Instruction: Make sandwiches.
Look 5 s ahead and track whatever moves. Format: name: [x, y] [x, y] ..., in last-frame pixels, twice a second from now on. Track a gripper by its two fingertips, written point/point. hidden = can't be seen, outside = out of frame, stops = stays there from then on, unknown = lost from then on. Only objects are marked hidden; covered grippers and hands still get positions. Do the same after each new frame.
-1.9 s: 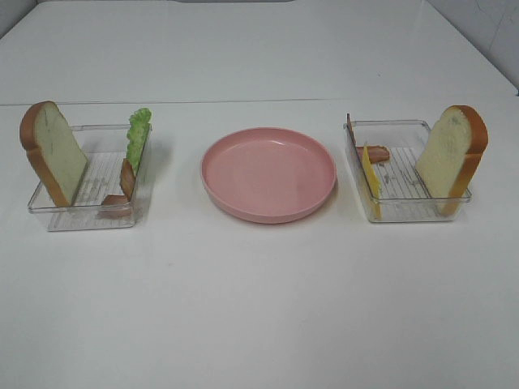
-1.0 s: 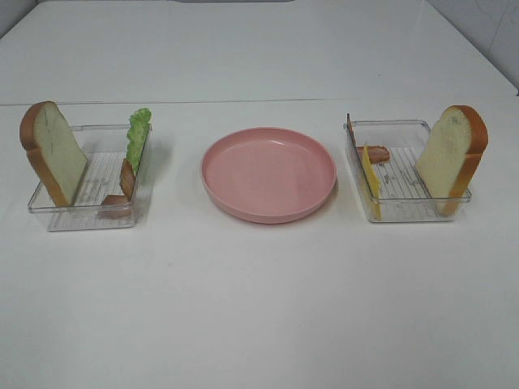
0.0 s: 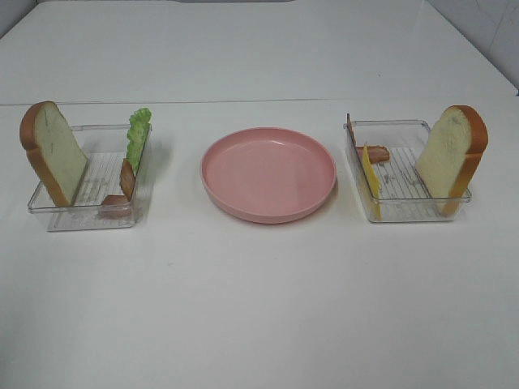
bread slice: [54, 153] [54, 153] [54, 153] [54, 153] [53, 153] [49, 129] [62, 58] [144, 21] [241, 62] [271, 119] [282, 150]
left gripper: outside outside outside [0, 128]/[50, 119] [18, 134]/[57, 130] [25, 109]/[45, 107] outside outside [214, 38]/[231, 32] [245, 102]/[263, 95] [252, 133]/[280, 122]

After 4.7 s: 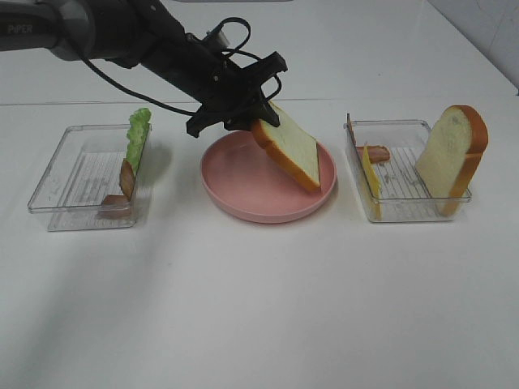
bread slice: [285, 146] [279, 154] [273, 161] [269, 166] [265, 169] stops
left gripper: [259, 132]/[277, 125] [245, 134]/[281, 119] [230, 136]/[285, 113] [202, 98]/[269, 81] [165, 33]/[238, 30] [127, 53]/[201, 55] [102, 101]/[174, 105] [113, 133]/[180, 137] [120, 146]/[178, 148] [132, 145]/[165, 147] [138, 145]/[149, 147]

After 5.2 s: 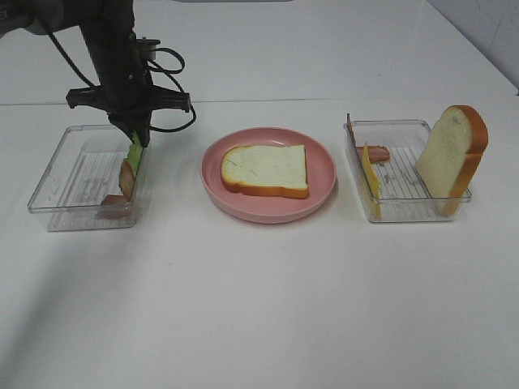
green lettuce leaf: [135, 143] [146, 115] [157, 87] [248, 88] [305, 122] [303, 155] [289, 160] [275, 164] [267, 167] stops
left gripper: [139, 145]/[145, 147] [146, 109]/[153, 111] [152, 73]/[161, 75] [242, 72]/[251, 73] [299, 107]/[308, 108] [294, 139]/[307, 140] [264, 131]/[297, 130] [233, 123]/[287, 120] [208, 88]/[277, 82] [161, 56]/[240, 56] [92, 106]/[178, 122]

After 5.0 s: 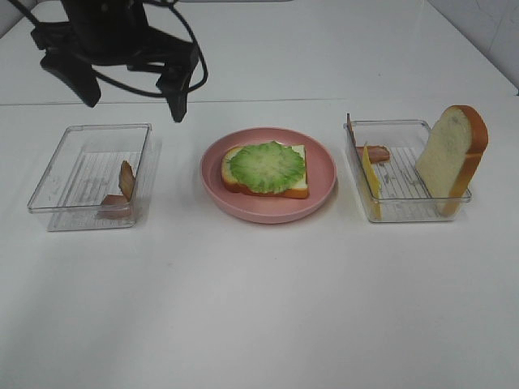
brown bacon strip: [121, 193] [121, 193] [121, 193] [121, 193] [121, 193] [121, 193] [121, 193] [120, 194] [136, 157] [160, 102] [196, 62]
left gripper: [92, 106]/[178, 122] [43, 147]/[131, 161] [72, 171]/[153, 176] [88, 183]/[164, 187] [96, 183]/[162, 185] [102, 184]/[161, 185] [111, 185]/[149, 186] [121, 185]/[135, 188] [136, 147]/[142, 149] [153, 89]/[160, 91] [189, 47]/[196, 49]

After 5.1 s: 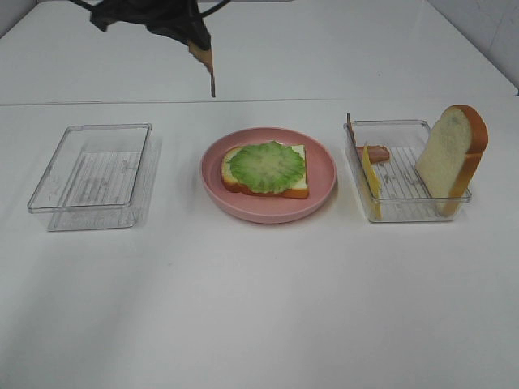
brown bacon strip: [205, 62] [289, 88] [312, 126] [294, 144] [276, 163] [268, 166] stops
left gripper: [200, 47]/[208, 49] [280, 76]/[287, 74] [307, 112]/[313, 109] [280, 136]/[286, 134] [252, 160]/[259, 159] [222, 168]/[271, 152] [185, 120]/[251, 114] [127, 84]/[198, 92] [0, 158]/[41, 168] outside outside

